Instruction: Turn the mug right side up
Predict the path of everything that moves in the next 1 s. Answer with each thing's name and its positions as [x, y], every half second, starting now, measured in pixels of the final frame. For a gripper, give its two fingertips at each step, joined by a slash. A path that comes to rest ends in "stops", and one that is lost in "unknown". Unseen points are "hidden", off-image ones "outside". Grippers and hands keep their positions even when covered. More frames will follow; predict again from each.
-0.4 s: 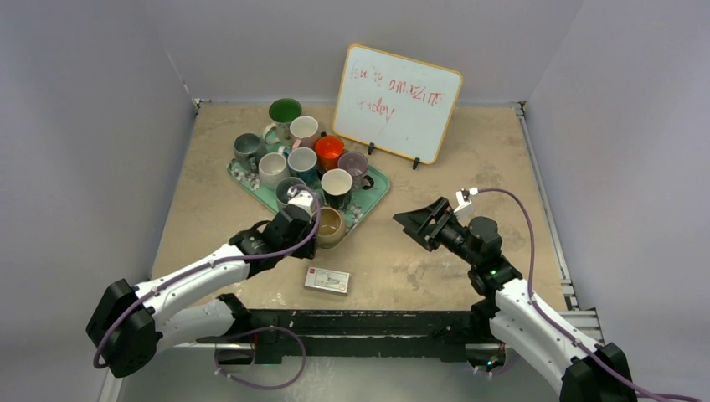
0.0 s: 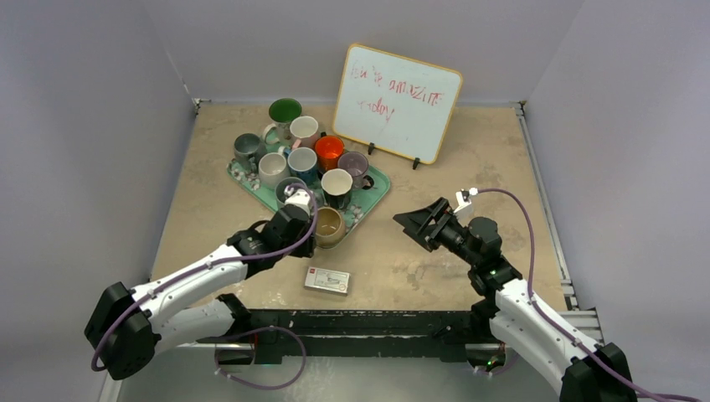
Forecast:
robot's left gripper: [302, 240]/[315, 243] [289, 205]/[319, 212] [264, 208]/[295, 217]
robot's right gripper: [395, 216]/[404, 228] [409, 192]/[433, 198] [436, 198]/[467, 200]

